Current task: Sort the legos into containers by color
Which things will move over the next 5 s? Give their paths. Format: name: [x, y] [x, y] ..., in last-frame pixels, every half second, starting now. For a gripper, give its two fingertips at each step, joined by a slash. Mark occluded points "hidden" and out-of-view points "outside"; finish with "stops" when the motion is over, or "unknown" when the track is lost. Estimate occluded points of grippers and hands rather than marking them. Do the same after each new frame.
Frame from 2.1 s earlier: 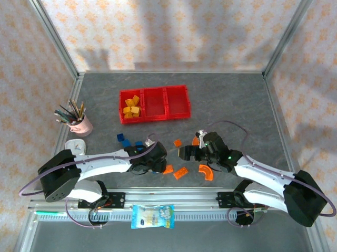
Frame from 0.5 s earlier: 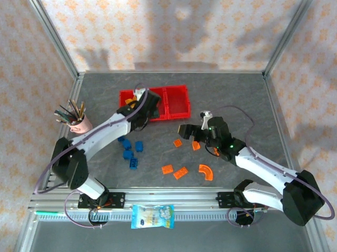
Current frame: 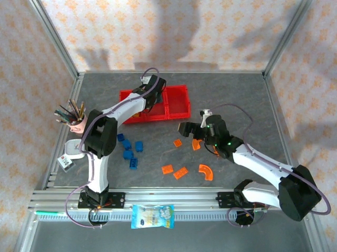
left gripper: [160, 102]/[153, 102] [160, 99]/[150, 99] [148, 116]/[139, 118] [138, 137]/[127, 139] [135, 147]/[124, 146] [133, 148]/[123, 146] [133, 143]/[126, 142] [143, 122]/[136, 122] [155, 103]/[148, 103] [155, 107]/[147, 107] [155, 111]/[146, 111]
right gripper: [179, 131]/[180, 124] [177, 129]/[179, 122] [172, 136]/[173, 130] [165, 149]/[165, 142] [164, 151]/[163, 144] [164, 151]/[163, 144] [165, 148]/[165, 141] [172, 137]/[173, 131] [177, 130]/[179, 123] [175, 132]/[176, 125] [173, 134]/[173, 128]

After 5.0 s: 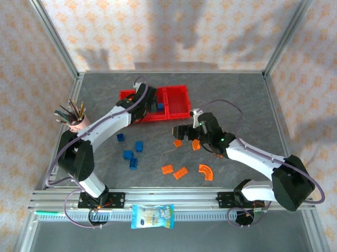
blue lego brick: [139, 146] [139, 146] [139, 147] [141, 147] [143, 141] [146, 130] [149, 119] [152, 111] stops
left gripper: [155, 111]/[146, 111] [152, 131]/[140, 131] [148, 148]/[136, 148] [146, 148]/[137, 147] [148, 141]/[139, 141] [152, 127]/[142, 127] [156, 113]/[146, 114] [155, 106]/[145, 106] [140, 122]/[130, 123] [128, 136]/[118, 137] [127, 138]/[118, 139]
right gripper: [173, 134]/[173, 128] [167, 146]/[167, 139] [162, 155]/[162, 148] [163, 153]/[162, 146] [166, 146]/[166, 139] [169, 140]/[170, 133] [173, 133]/[173, 126] [174, 130]/[174, 123] [165, 140]/[165, 133] [157, 148]/[157, 141] [157, 147]/[156, 140]

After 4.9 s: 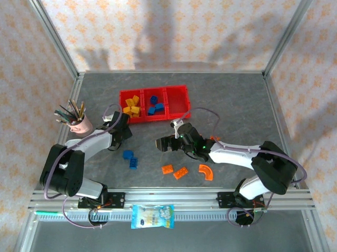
left gripper: [127, 138]/[117, 139] [126, 140]/[119, 139] [129, 134]/[122, 135] [146, 112]/[140, 112] [160, 99]/[152, 100] [159, 100]/[150, 101] [152, 109]/[142, 110] [146, 126]/[136, 127] [141, 143]/[130, 143] [137, 156]/[126, 156] [138, 148]/[130, 148]
right gripper: [157, 147]/[156, 140] [157, 147]/[156, 140] [157, 140]/[157, 134] [164, 131]/[165, 124] [172, 127]/[173, 120] [173, 128]/[174, 121] [170, 133]/[171, 127] [166, 141]/[166, 135] [162, 149]/[161, 143] [159, 155]/[158, 149] [161, 149]/[161, 142]

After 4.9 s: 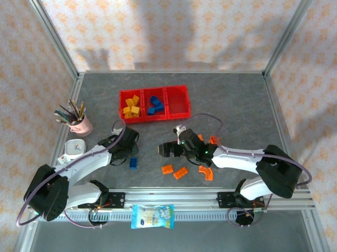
left gripper: [136, 154]/[127, 154] [149, 124]/[141, 124] [156, 107]/[148, 107] [160, 98]/[151, 99] [156, 113]/[145, 115] [149, 144]/[138, 145] [143, 162]/[131, 163] [142, 162]/[132, 162] [145, 154]/[136, 153] [149, 139]/[141, 139] [159, 108]/[152, 108]
right gripper: [159, 153]/[158, 146] [170, 132]/[171, 125] [174, 128]/[175, 122] [175, 127]/[176, 121] [171, 135]/[172, 129] [166, 151]/[165, 144] [164, 160]/[163, 153] [164, 156]/[163, 150] [165, 148]/[165, 141] [168, 138]/[169, 131] [177, 133]/[179, 127]

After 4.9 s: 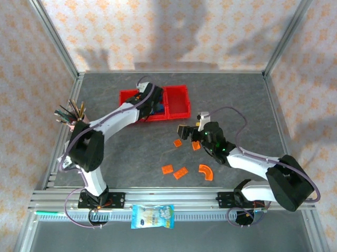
left gripper: [158, 109]/[151, 109] [162, 103]/[154, 103] [162, 113]/[156, 111] [161, 124]/[157, 120] [161, 134]/[158, 128] [159, 135]/[157, 128] [158, 135]/[156, 128] [157, 129]/[155, 122] [155, 117]/[153, 110] [156, 115]/[154, 109] [161, 124]/[159, 118]
right gripper: [177, 133]/[179, 126] [177, 135]/[179, 129] [176, 138]/[180, 133] [174, 140]/[181, 137] [172, 142]/[182, 141] [172, 147]/[183, 144] [174, 149]/[181, 146] [172, 133]/[179, 131] [173, 109]/[180, 107] [173, 104]/[183, 103] [179, 121]/[190, 120]

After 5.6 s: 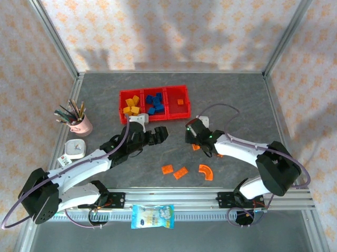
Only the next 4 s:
curved orange lego: [197, 142] hidden hidden hidden hidden hidden hidden [176, 105] [176, 105]
left gripper: [167, 135]/[165, 128] [170, 136]/[167, 129] [170, 136]/[168, 129] [170, 136]/[168, 129] [165, 124]/[162, 118] [158, 114]/[155, 108] [158, 113]/[156, 107] [162, 118]/[160, 112] [173, 130]/[171, 123]
right gripper: [187, 142]/[199, 141] [190, 150]/[201, 145] [191, 150]/[201, 145] [192, 151]/[199, 147] [183, 132]/[190, 129] [174, 114]/[181, 112] [171, 110]/[181, 108] [181, 119]/[190, 118] [199, 130]/[208, 131]

